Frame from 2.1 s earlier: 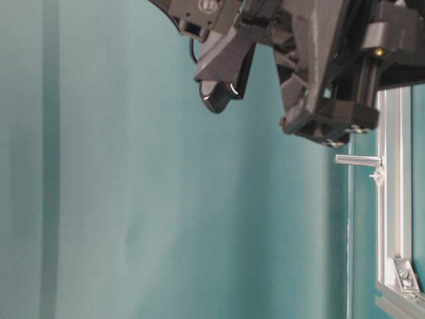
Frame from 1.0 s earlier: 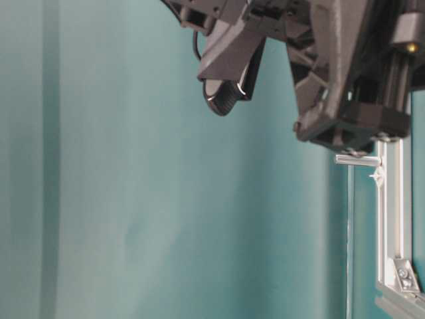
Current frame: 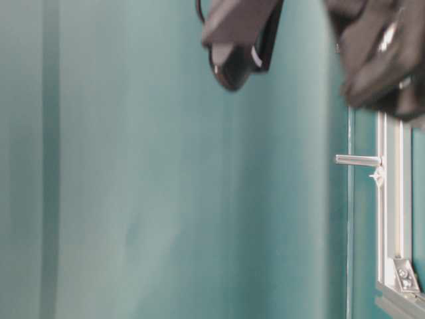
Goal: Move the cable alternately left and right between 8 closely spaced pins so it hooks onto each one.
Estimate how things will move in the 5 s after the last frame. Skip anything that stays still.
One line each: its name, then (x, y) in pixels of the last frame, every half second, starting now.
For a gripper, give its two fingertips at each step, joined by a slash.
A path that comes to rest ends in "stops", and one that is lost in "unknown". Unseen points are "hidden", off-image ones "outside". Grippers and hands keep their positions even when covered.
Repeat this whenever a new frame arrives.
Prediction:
robot's right gripper: outside outside outside outside outside outside outside outside outside outside (406, 230)/(407, 211)

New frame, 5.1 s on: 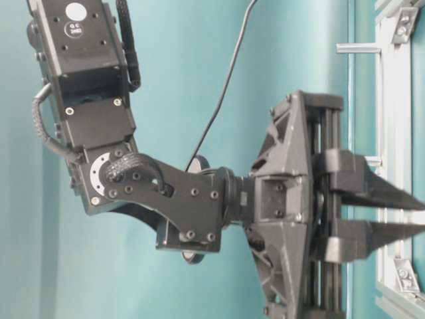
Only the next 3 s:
white cable: (420, 217) (413, 272) (413, 303) hidden hidden hidden hidden
robot's right gripper: (405, 234)/(407, 214) (388, 293)/(393, 274) (391, 318)/(395, 299) outside outside outside outside

